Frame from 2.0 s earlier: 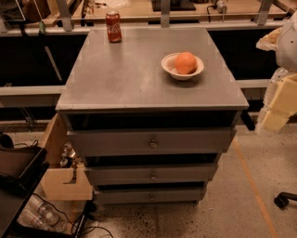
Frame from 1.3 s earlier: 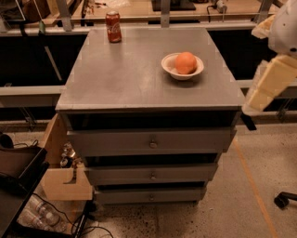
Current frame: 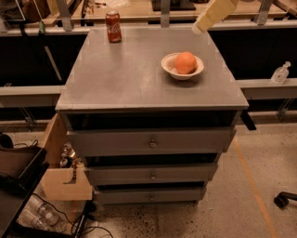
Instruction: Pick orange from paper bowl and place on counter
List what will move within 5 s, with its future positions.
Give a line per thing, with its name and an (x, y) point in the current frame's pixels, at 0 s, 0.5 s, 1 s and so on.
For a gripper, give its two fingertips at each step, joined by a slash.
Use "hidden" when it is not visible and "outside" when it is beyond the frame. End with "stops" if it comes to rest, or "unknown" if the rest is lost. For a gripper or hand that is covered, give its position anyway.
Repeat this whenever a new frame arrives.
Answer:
robot gripper with yellow fingers: (196, 31)/(204, 0) (190, 34)/(200, 5) (183, 37)/(195, 10) (181, 42)/(193, 19) (179, 48)/(191, 28) (179, 56)/(190, 38) (179, 64)/(188, 48) (177, 67)/(187, 51) (175, 70)/(185, 54) (174, 73)/(183, 57) (175, 74)/(182, 59)

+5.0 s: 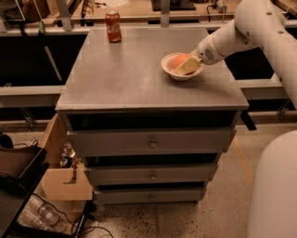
orange: (184, 64) (183, 64) (183, 64) (179, 53) (167, 20) (154, 1) (141, 0) (132, 7) (123, 21) (114, 34) (108, 41)
robot gripper with yellow fingers: (175, 74)/(182, 59) (175, 74)/(180, 60) (174, 73)/(180, 60) (171, 63)/(176, 49) (159, 33)/(164, 16) (148, 14)/(152, 0) (134, 10)/(138, 0) (123, 18)/(128, 5) (114, 31)/(119, 18) (105, 45)/(110, 30) (100, 51)/(105, 37)

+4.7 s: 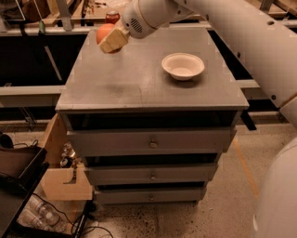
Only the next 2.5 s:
orange: (110, 39) (107, 43) (104, 47) (102, 55) (97, 64) (96, 64)
robot gripper with yellow fingers: (102, 49)/(107, 34) (100, 52)/(104, 39) (98, 55)/(102, 43) (95, 63)/(99, 51) (90, 73)/(95, 60) (89, 73)/(94, 60)

